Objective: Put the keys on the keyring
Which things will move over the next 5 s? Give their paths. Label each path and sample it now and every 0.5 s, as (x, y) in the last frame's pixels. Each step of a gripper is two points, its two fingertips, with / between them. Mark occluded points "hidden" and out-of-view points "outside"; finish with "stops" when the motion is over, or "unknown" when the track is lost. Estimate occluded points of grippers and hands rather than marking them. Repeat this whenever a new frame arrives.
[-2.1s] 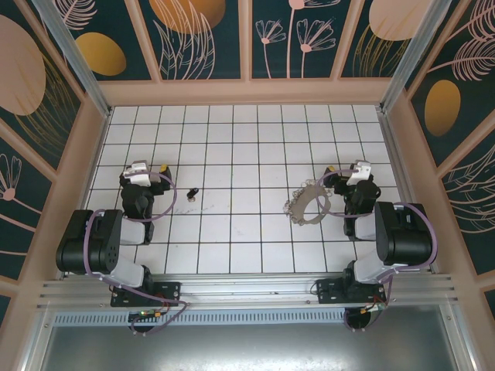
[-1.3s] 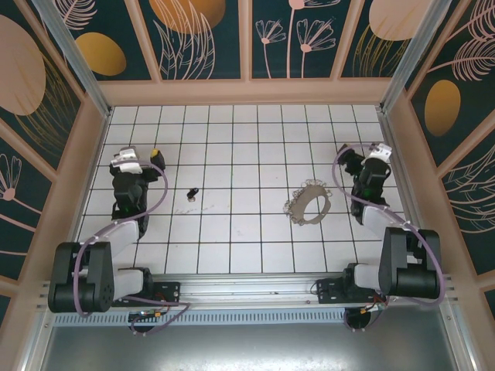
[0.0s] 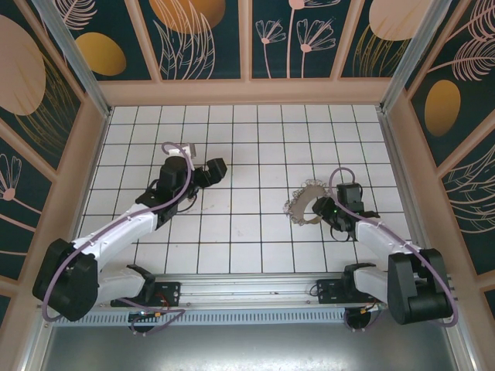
oval metal plate with keyrings: (309, 203) (301, 201) (294, 198) (287, 196) (278, 197) (269, 198) (263, 200) (264, 200) (265, 201) (264, 199) (262, 197)
robot's left gripper: (200, 168)/(222, 162) (203, 170)/(225, 165) (206, 171)/(227, 166) (208, 169)/(230, 165) (209, 168)/(230, 164) (207, 163)/(229, 160) (205, 159)/(227, 156) (215, 162)/(236, 159) (239, 172)/(261, 173) (237, 176)/(259, 177) (233, 176)/(256, 176)
robot's right gripper: (317, 207)/(327, 215) (311, 205)/(319, 211) (292, 200)/(301, 204) (284, 196)/(295, 201) (272, 199)/(283, 203) (251, 201)/(263, 204) (239, 199)/(252, 201) (290, 196)/(304, 203) (287, 200)/(300, 207) (278, 187)/(289, 193) (274, 177)/(285, 183)

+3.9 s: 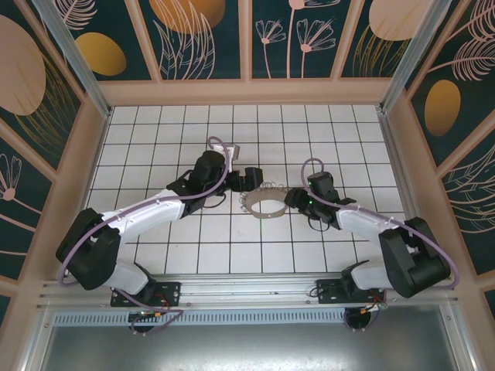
oval metal plate with keyrings: (265, 201) (264, 199) (263, 197) (261, 196) (262, 196) (262, 196) (262, 196) (262, 195) (263, 192) (264, 185) (270, 182)
robot's left gripper: (239, 172)/(260, 173) (237, 176)/(259, 177) (234, 176)/(256, 176) (237, 177)/(259, 178) (241, 179)/(262, 181) (241, 179)/(263, 181) (241, 179)/(262, 181) (242, 179)/(263, 181) (237, 177)/(259, 178) (234, 154)/(258, 159) (244, 144)/(266, 157)
robot's right gripper: (289, 199)/(301, 206) (280, 189)/(292, 195) (273, 178)/(283, 185) (286, 188)/(295, 194) (287, 193)/(291, 195) (286, 195)/(289, 196) (285, 195)/(287, 197) (285, 194)/(287, 195) (286, 194)/(286, 194) (279, 176)/(279, 176) (275, 164)/(275, 164)

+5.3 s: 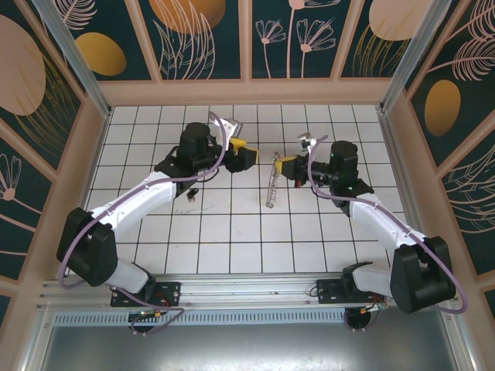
oval metal plate with keyrings: (274, 180) (271, 178) (268, 177) (265, 176) (260, 178) (258, 179) (257, 177) (256, 178) (258, 179) (260, 177) (260, 174)
robot's left gripper: (246, 144)/(258, 152) (260, 154)/(262, 156) (265, 159)/(266, 162) (267, 157)/(268, 160) (254, 148)/(257, 155) (255, 151)/(258, 157) (256, 153)/(258, 158) (257, 155)/(257, 156) (256, 156)/(257, 156) (256, 152)/(256, 152) (257, 150)/(257, 150)
robot's right gripper: (276, 163)/(277, 163) (271, 159)/(271, 159) (270, 160)/(270, 160) (268, 159)/(268, 159) (267, 159)/(267, 159) (262, 159)/(262, 159) (260, 158)/(260, 158) (260, 159)/(260, 158) (264, 155)/(266, 151) (280, 150)/(284, 147) (273, 153)/(276, 149)

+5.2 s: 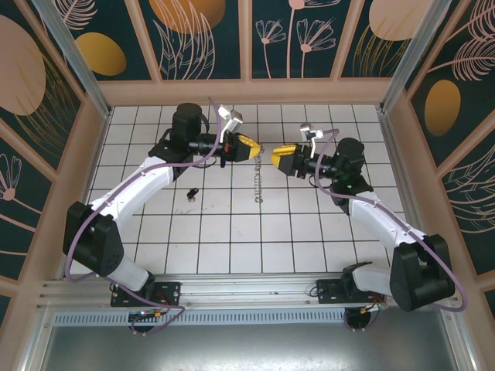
oval metal plate with keyrings: (259, 174) (259, 174) (259, 174) (259, 175) (259, 176) (260, 176) (257, 177) (256, 176) (257, 168) (258, 161) (254, 160)
robot's left gripper: (258, 149)/(258, 149) (258, 150)/(258, 150) (258, 151)/(258, 151) (258, 152)/(258, 152) (258, 152)/(258, 152) (258, 152)/(258, 152) (258, 152)/(258, 152) (252, 142)/(255, 147) (247, 138)/(250, 142) (252, 135)/(253, 139) (253, 135)/(254, 139)
robot's right gripper: (271, 156)/(274, 152) (266, 154)/(268, 151) (266, 152)/(267, 149) (269, 152)/(271, 147) (264, 151)/(265, 148) (262, 151)/(262, 151) (260, 153)/(260, 152) (261, 151)/(261, 151) (265, 143)/(265, 143) (265, 136)/(265, 136) (261, 137)/(261, 137)

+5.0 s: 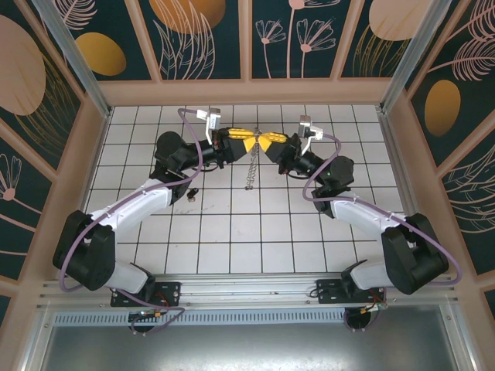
oval metal plate with keyrings: (254, 160) (252, 163) (250, 157) (258, 169) (254, 166) (256, 168) (254, 178) (252, 176) (254, 176) (255, 172) (251, 169)
robot's left gripper: (253, 135)/(254, 139) (255, 137)/(255, 140) (256, 137)/(256, 138) (255, 134)/(257, 140) (252, 139)/(255, 148) (252, 145)/(253, 148) (254, 146)/(254, 148) (255, 147)/(255, 147) (255, 148)/(255, 148) (254, 146)/(254, 146) (251, 145)/(251, 145)

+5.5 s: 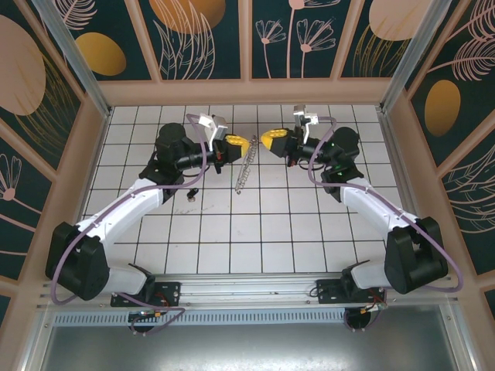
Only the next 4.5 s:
oval metal plate with keyrings: (247, 165) (252, 164) (257, 172) (255, 173) (255, 172) (258, 172) (261, 173) (261, 173) (259, 175) (258, 168)
robot's left gripper: (247, 144)/(247, 144) (251, 141)/(251, 142) (254, 148)/(254, 148) (256, 150)/(256, 150) (257, 149)/(257, 149) (258, 150)/(258, 150) (258, 150)/(258, 150) (258, 150)/(258, 150) (258, 150)/(258, 150) (245, 122)/(254, 135)
robot's right gripper: (263, 137)/(263, 137) (271, 149)/(273, 144) (275, 156)/(279, 150) (272, 155)/(275, 146) (268, 149)/(269, 144) (271, 149)/(271, 143) (265, 149)/(265, 143) (263, 149)/(264, 145) (262, 149)/(262, 149) (267, 142)/(267, 142)

